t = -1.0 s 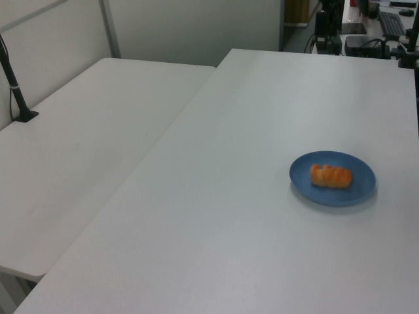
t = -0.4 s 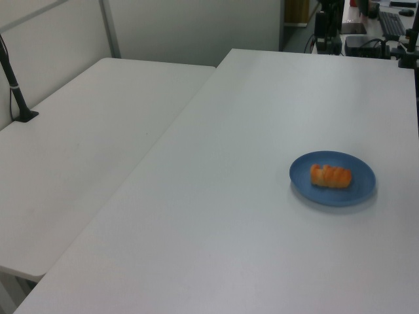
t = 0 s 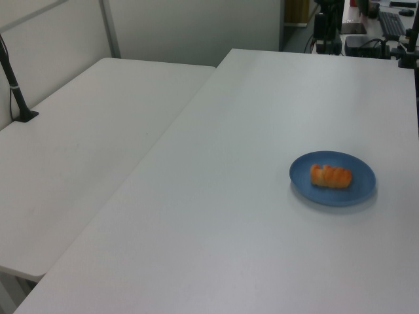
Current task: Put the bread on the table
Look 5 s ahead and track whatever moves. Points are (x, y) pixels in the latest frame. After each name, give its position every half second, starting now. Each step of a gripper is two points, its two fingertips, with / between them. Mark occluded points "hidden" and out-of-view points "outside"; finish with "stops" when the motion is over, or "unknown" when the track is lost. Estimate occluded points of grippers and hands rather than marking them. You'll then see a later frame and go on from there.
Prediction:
orange bread roll: (331, 177) (331, 177) (331, 177) (331, 177) (331, 177) (330, 176) (330, 164) (332, 133) (337, 109) (343, 112) (347, 119)
robot gripper: (320, 52)/(328, 40) (318, 91)/(324, 76) (326, 144)/(331, 124) (333, 171)/(336, 150) (333, 182)/(336, 163) (330, 182)/(332, 170) (330, 168)/(332, 158) (333, 136)/(334, 127) (338, 112)/(338, 104) (344, 115)/(344, 107) (348, 121)/(348, 114)

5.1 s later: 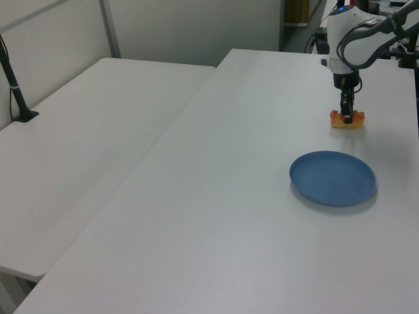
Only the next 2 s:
robot gripper: (348, 122)/(348, 115) (342, 117)/(345, 103) (321, 91)/(326, 76) (312, 73)/(319, 58) (321, 56)/(329, 43)

